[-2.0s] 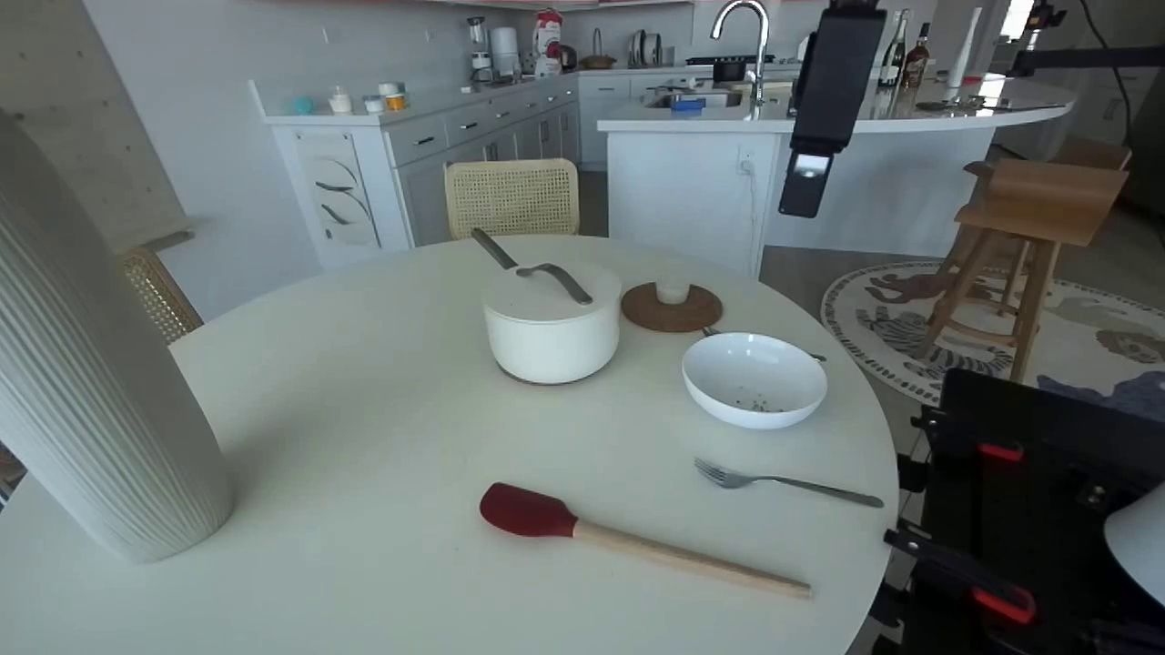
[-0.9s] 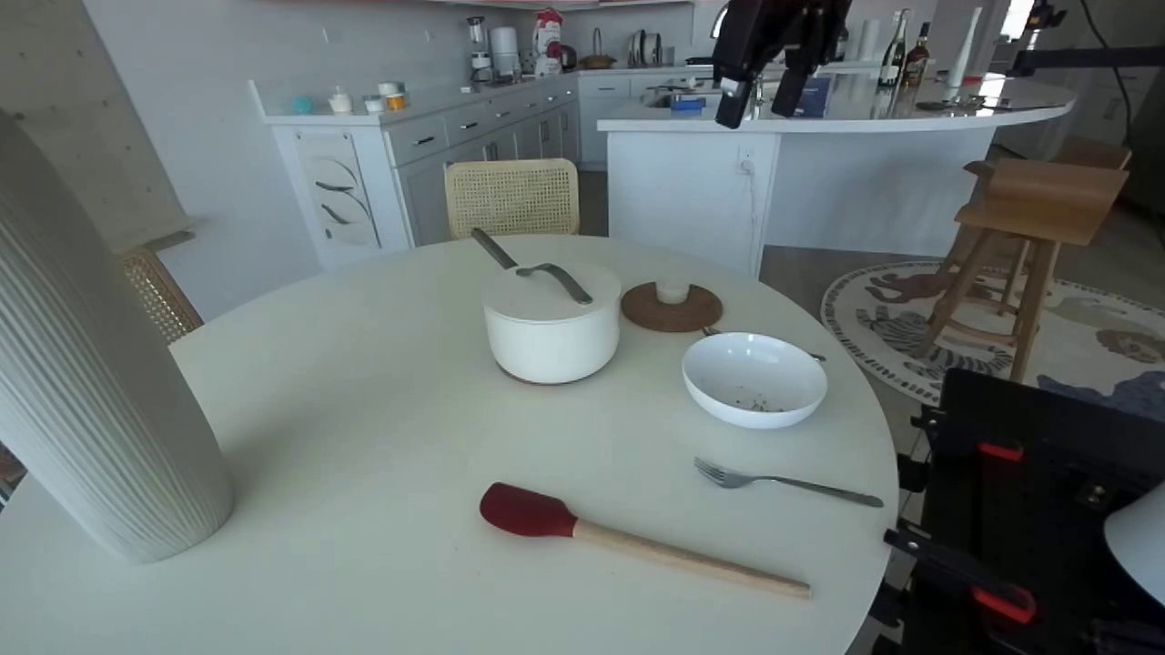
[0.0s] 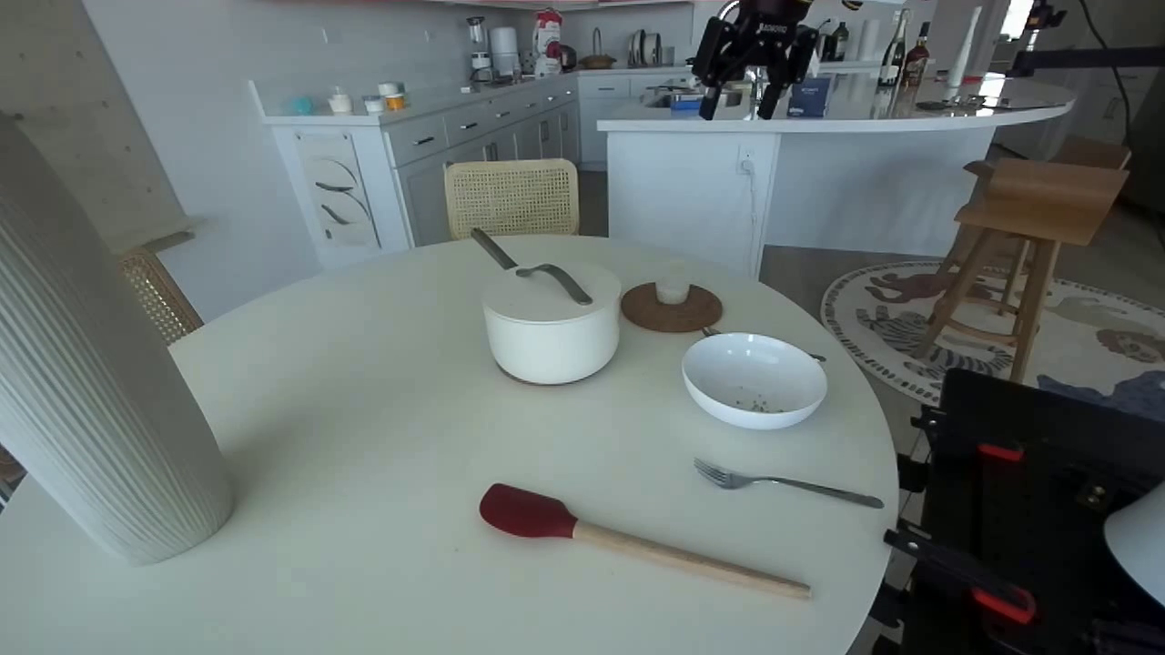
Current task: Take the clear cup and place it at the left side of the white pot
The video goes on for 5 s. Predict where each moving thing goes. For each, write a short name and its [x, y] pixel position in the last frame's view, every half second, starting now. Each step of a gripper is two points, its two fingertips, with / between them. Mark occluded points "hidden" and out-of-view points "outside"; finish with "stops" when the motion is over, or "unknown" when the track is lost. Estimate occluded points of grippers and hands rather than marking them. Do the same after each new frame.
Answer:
gripper: [761, 116]/[708, 116] [759, 144]/[708, 145] [754, 167]/[705, 166] [740, 190]/[694, 191] [723, 220]/[678, 222] [720, 239]/[676, 244] [725, 251]/[681, 256] [723, 257]/[681, 262] [719, 269]/[689, 273] [712, 268]/[692, 271] [700, 266]/[698, 266]

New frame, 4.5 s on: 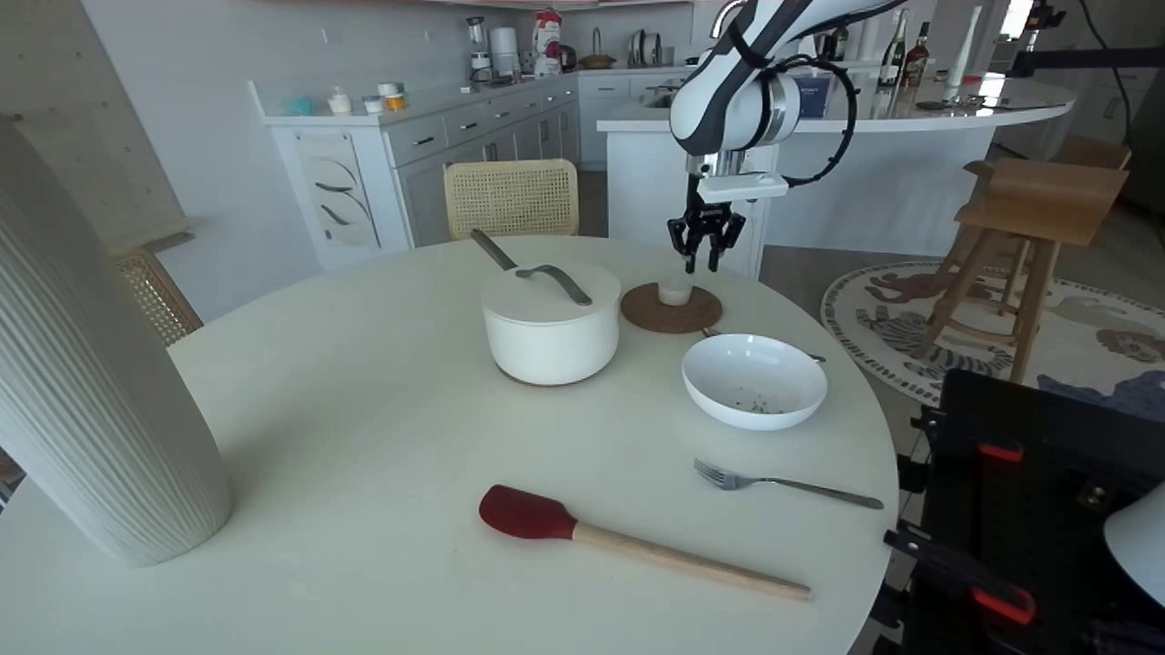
clear plastic cup: [675, 280] [682, 276] [679, 273] [658, 250] [634, 228] [584, 222] [521, 247] [462, 271] [414, 299] [395, 346] [394, 377]
gripper: [713, 268]/[691, 271] [700, 266]/[698, 266] [693, 260]/[691, 260] [675, 234]/[673, 234] [653, 210]/[651, 210] [604, 199]/[601, 199] [542, 219]/[539, 220] [487, 239]/[483, 240] [436, 267]/[433, 268] [418, 318]/[414, 319] [413, 354]/[409, 355]

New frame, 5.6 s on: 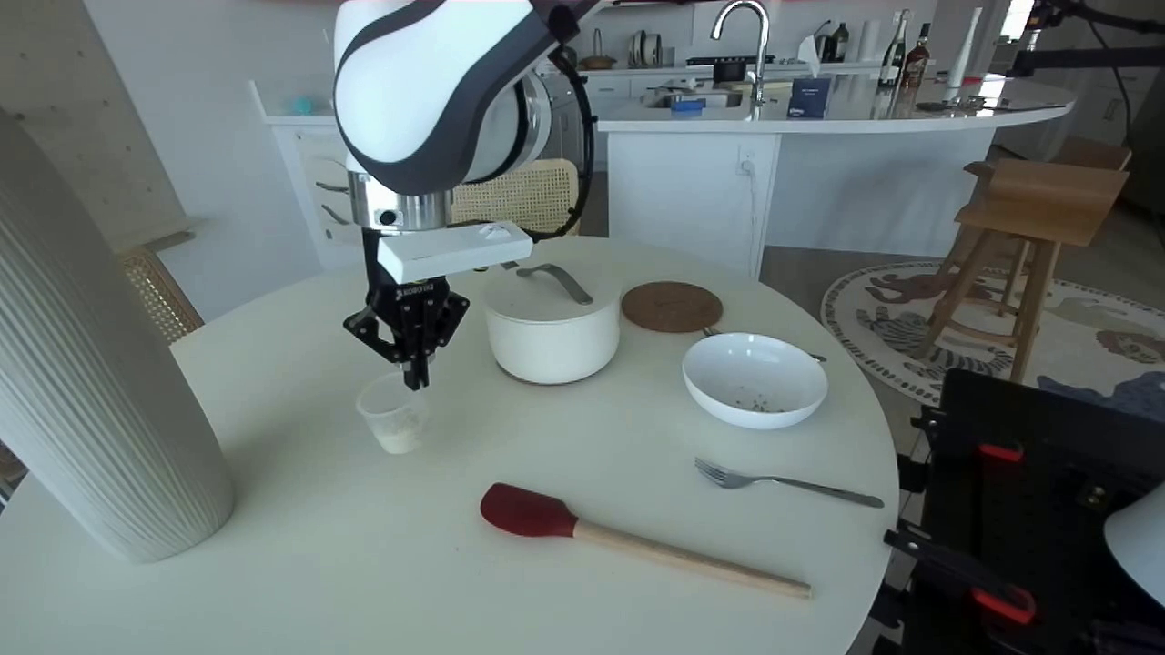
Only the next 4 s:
clear plastic cup: [393, 413] [414, 433] [432, 439] stops
gripper: [418, 382]/[414, 384] [436, 403]/[433, 404] [454, 410]/[451, 412] [467, 408]/[452, 415] [479, 390]/[426, 414] [489, 335]/[421, 361] [546, 293]/[474, 314] [625, 267]/[553, 287] [651, 256]/[580, 274]

